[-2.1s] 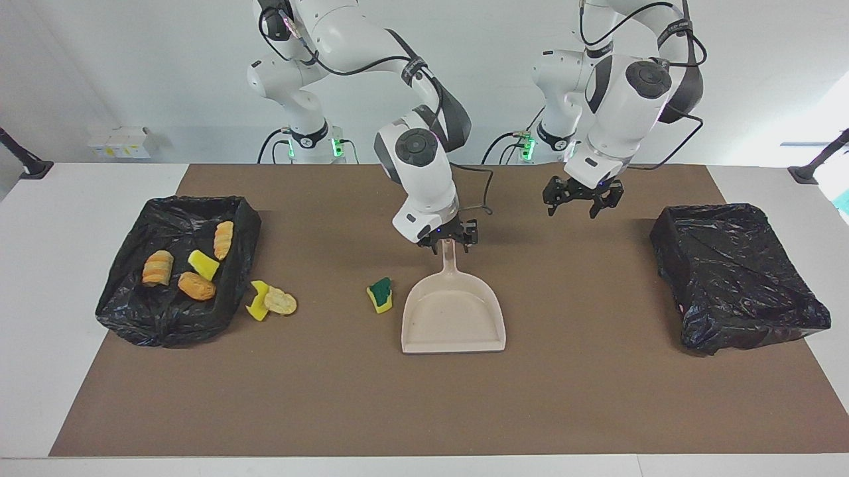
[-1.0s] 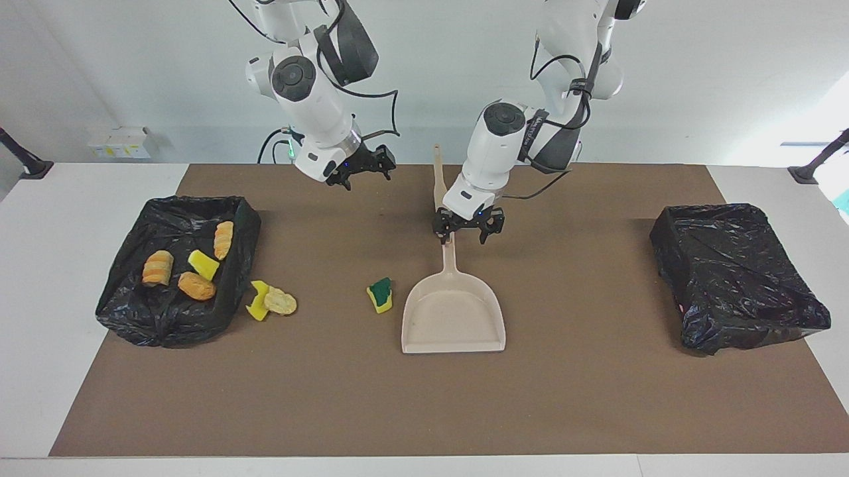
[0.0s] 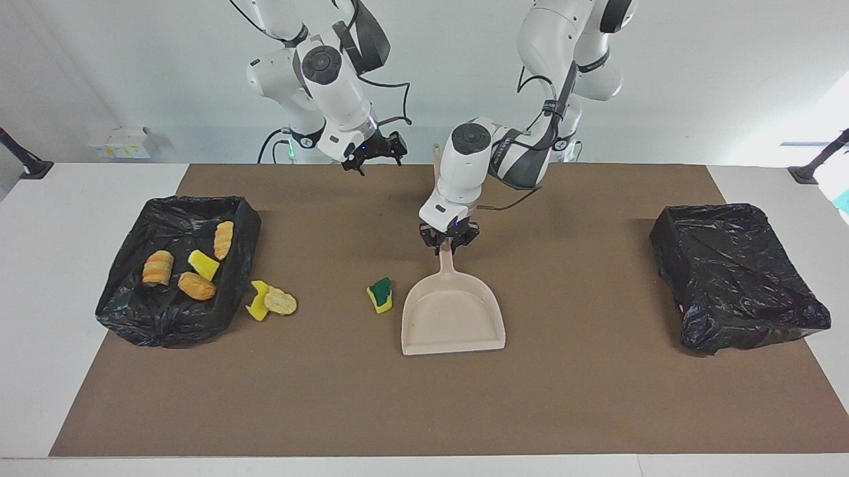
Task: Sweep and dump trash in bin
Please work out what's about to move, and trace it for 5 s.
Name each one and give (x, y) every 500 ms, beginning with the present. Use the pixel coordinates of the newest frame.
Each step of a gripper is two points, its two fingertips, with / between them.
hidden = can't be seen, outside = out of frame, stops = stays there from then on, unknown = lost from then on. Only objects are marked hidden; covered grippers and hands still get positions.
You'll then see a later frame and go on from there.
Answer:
beige dustpan: (452, 309) (465, 317) (518, 334) (545, 340) (545, 338) (545, 337) (539, 334) (524, 331) (516, 330) stops
beige hand brush: (442, 197) (442, 197) (442, 197) (442, 197) (442, 197) (438, 198) (416, 210) (357, 242) (298, 271) (269, 271) (255, 270)
robot's left gripper: (436, 253)/(452, 253) (448, 259)/(460, 258) (506, 276)/(518, 275) (529, 278)/(542, 278) (530, 277)/(543, 277) (532, 277)/(545, 277) (531, 273)/(544, 274) (534, 268)/(546, 271) (532, 268)/(544, 272) (547, 272)/(558, 279) (561, 278)/(571, 288)
robot's right gripper: (365, 173)/(398, 164) (365, 174)/(399, 165) (399, 179)/(431, 173) (421, 170)/(452, 167) (428, 174)/(450, 173) (435, 175)/(444, 175) (422, 174)/(431, 174) (352, 210)/(362, 210) (299, 231)/(310, 233) (269, 230)/(280, 232) (259, 228)/(270, 231)

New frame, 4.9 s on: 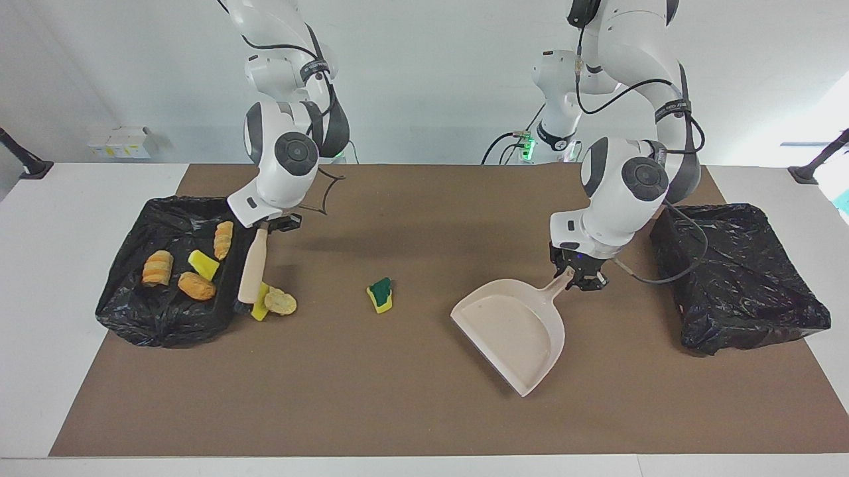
beige dustpan: (513, 327) (505, 319) (503, 318) (498, 315) (500, 311) (494, 299) (488, 288) stops
beige hand brush: (253, 269) (264, 272) (319, 271) (367, 257) (340, 255) (304, 263) (305, 268) (339, 264) (370, 266) (410, 258) (442, 246)
green and yellow sponge: (381, 295) (381, 295) (381, 295) (407, 294) (413, 294) (413, 294) (413, 294) (413, 294) (420, 294) (456, 291) (482, 289)
notched yellow sponge with green backing: (260, 301) (263, 302) (304, 293) (347, 301) (353, 307) (353, 307) (353, 307) (358, 309) (386, 313) (428, 307) (450, 304)
pale bread piece: (280, 301) (283, 301) (337, 295) (379, 290) (385, 289) (385, 289) (385, 289) (385, 289) (394, 288) (433, 282) (465, 273)
robot's left gripper: (559, 278)/(569, 287) (555, 277)/(563, 287) (553, 277)/(561, 287) (551, 276)/(559, 287) (556, 275)/(563, 286) (547, 266)/(552, 277) (543, 259)/(548, 270) (543, 258)/(548, 269) (543, 258)/(548, 268) (547, 258)/(552, 268) (550, 263)/(554, 273)
robot's right gripper: (258, 228)/(269, 231) (266, 232)/(276, 235) (313, 233)/(323, 234) (368, 218)/(378, 218) (341, 211)/(352, 211) (301, 223)/(312, 224) (307, 228)/(316, 229) (337, 227)/(347, 227) (362, 232)/(371, 231) (402, 224)/(412, 223) (433, 212)/(442, 210)

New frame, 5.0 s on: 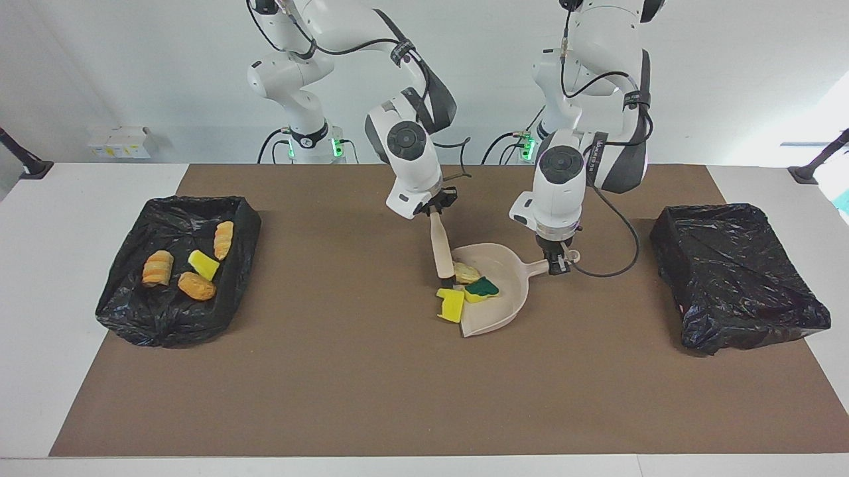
beige dustpan: (494, 286) (492, 286) (489, 284) (481, 278) (479, 276) (486, 278) (500, 282) (557, 279) (594, 277) (603, 276) (632, 272)
beige hand brush: (440, 246) (459, 238) (432, 254) (408, 273) (435, 262) (424, 264) (399, 258) (419, 228) (431, 204) (428, 195) (422, 191)
green and yellow sponge: (482, 289) (483, 290) (478, 288) (471, 282) (481, 273) (494, 270) (508, 273) (566, 270) (604, 269) (612, 268) (642, 264)
notched yellow sponge with green backing: (450, 303) (447, 305) (443, 302) (435, 296) (460, 289) (477, 288) (491, 293) (549, 290) (584, 289) (592, 288) (624, 285)
pale bread piece: (464, 273) (476, 272) (473, 269) (467, 262) (465, 260) (474, 261) (486, 264) (541, 259) (576, 257) (584, 256) (614, 252)
robot's left gripper: (549, 263)/(554, 273) (547, 266)/(552, 276) (544, 264)/(548, 274) (535, 258)/(539, 268) (533, 253)/(537, 263) (542, 257)/(546, 268) (561, 260)/(566, 271) (624, 253)/(630, 265) (668, 258)/(673, 270) (672, 257)/(677, 270) (699, 252)/(706, 265)
robot's right gripper: (430, 213)/(440, 211) (447, 203)/(457, 200) (402, 224)/(412, 224) (393, 238)/(403, 237) (418, 230)/(428, 227) (415, 228)/(424, 225) (390, 218)/(399, 217) (409, 195)/(419, 194) (428, 170)/(436, 170) (421, 168)/(429, 167) (416, 170)/(442, 167)

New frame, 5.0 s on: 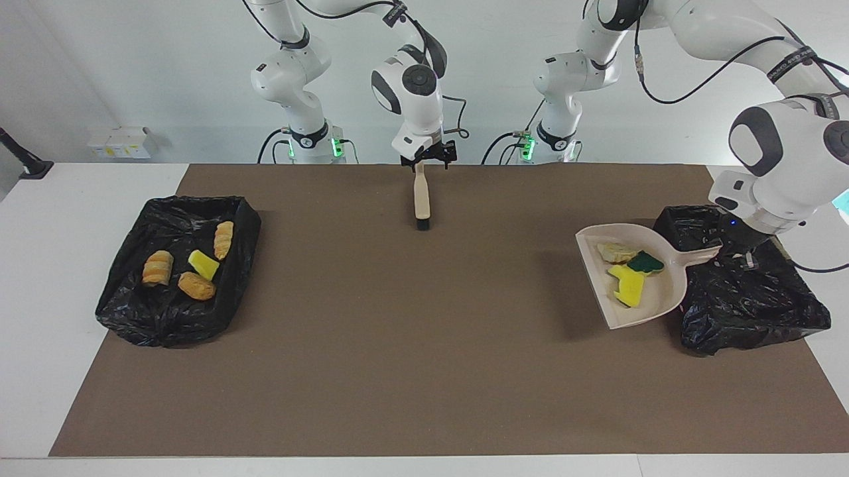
beige dustpan: (635, 272) (698, 257) (749, 250) (790, 246) (809, 243) (824, 240) (835, 227) (765, 240) (693, 251) (631, 259) (558, 271)
green and yellow sponge: (645, 264) (706, 249) (757, 242) (796, 238) (804, 240) (808, 242) (784, 248) (791, 280) (769, 266) stops
notched yellow sponge with green backing: (627, 285) (690, 270) (740, 263) (775, 261) (769, 272) (755, 284) (744, 291) stops
pale bread piece: (617, 252) (676, 238) (725, 234) (762, 232) (757, 240) (746, 249) (746, 249) hidden (747, 249) stops
robot's left gripper: (704, 251)/(710, 264) (766, 234)/(774, 246) (827, 223)/(837, 235) outside outside outside outside outside (766, 201)/(778, 212) (680, 204)/(693, 212) (591, 212)/(604, 218)
robot's right gripper: (416, 170)/(444, 167) (397, 184)/(432, 179) (339, 202)/(379, 196) (285, 201)/(328, 196) (243, 177)/(289, 174) (209, 150)/(255, 151) (211, 152)/(257, 153) (205, 154)/(252, 155) (184, 166)/(232, 170) (187, 197)/(233, 201) (192, 198)/(239, 201)

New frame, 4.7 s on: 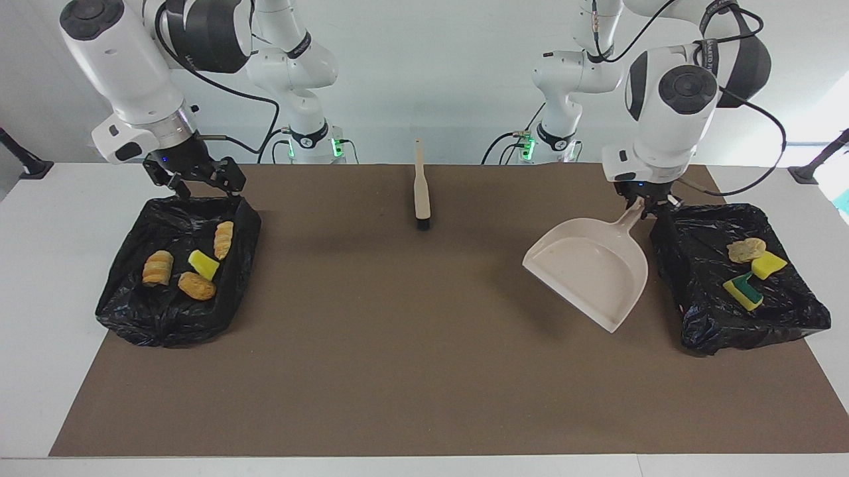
beige dustpan: (592, 265) (528, 277) (462, 290) (441, 287) (428, 285) stops
robot's left gripper: (635, 208)/(647, 215) (556, 218)/(569, 223) (478, 234)/(490, 237) (438, 230)/(450, 232) (426, 232)/(437, 233) (416, 235)/(449, 234) (452, 244)/(489, 242) (512, 251)/(552, 255) (585, 224)/(626, 235) (637, 199)/(679, 207) (667, 163)/(711, 169)

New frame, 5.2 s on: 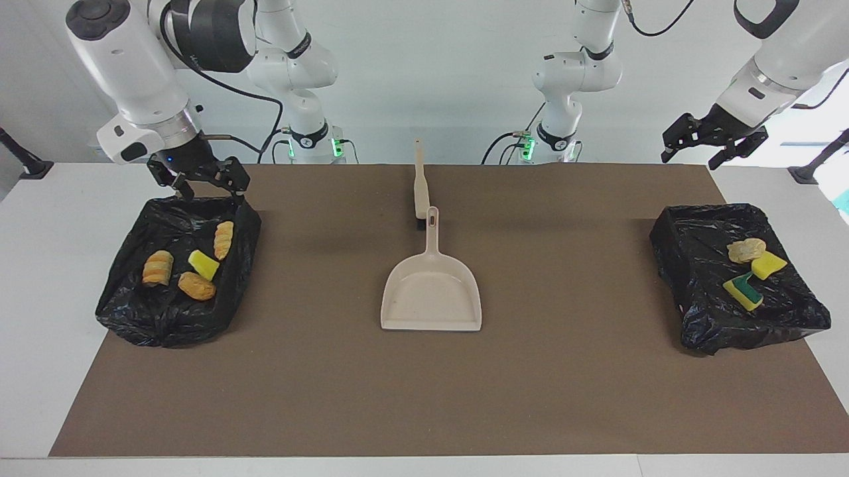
robot's left gripper: (667, 159)/(711, 165) (663, 155)/(708, 161) (663, 155)/(708, 161) (663, 156)/(709, 162) (683, 158)/(733, 163) (685, 158)/(735, 163) (686, 158)/(736, 163) (661, 156)/(712, 164) (639, 160)/(689, 170) stops

